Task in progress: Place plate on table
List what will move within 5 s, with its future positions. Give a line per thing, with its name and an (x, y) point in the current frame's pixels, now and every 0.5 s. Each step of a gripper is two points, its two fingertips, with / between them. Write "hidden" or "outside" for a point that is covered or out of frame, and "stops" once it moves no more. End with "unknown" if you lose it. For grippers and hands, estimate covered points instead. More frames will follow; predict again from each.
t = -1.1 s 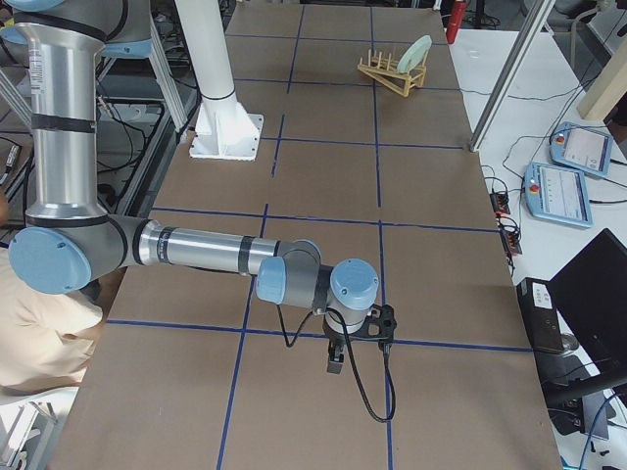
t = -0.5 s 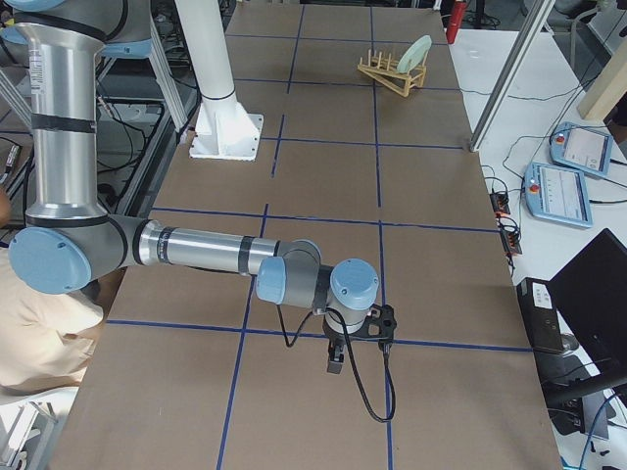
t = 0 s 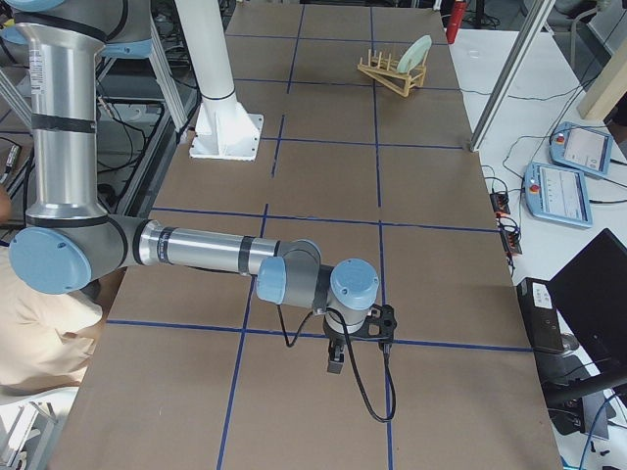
pale green plate: (414, 55) (414, 55) (414, 55) (414, 55) (414, 55) (414, 55) (415, 52) (418, 42) (420, 32) (423, 27) (404, 48)
robot's left gripper: outside outside outside (406, 3)/outside (416, 21)/(427, 17) (419, 37)/(429, 34) (420, 45)/(429, 42) (425, 42)/(426, 42) (430, 24)/(431, 24) (437, 13)/(437, 13) (416, 48)/(417, 48)

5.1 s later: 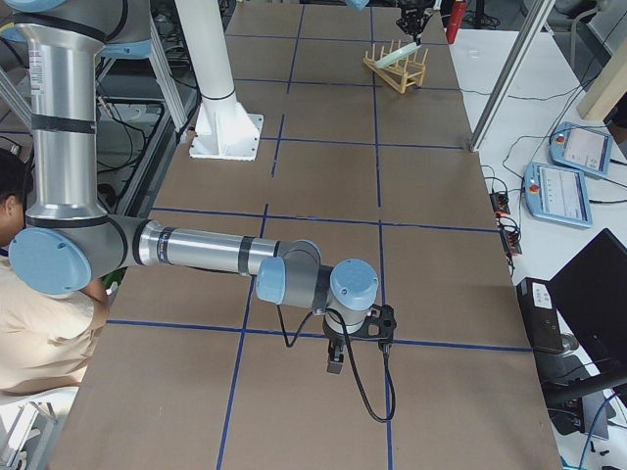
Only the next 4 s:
pale green plate: (398, 55) (357, 81) (331, 99) (328, 102) (325, 105) stops
robot's left gripper: (404, 63)/(404, 63) (355, 105)/(355, 106) (337, 116)/(338, 117) (338, 106)/(346, 117) (371, 46)/(380, 58) outside outside outside outside

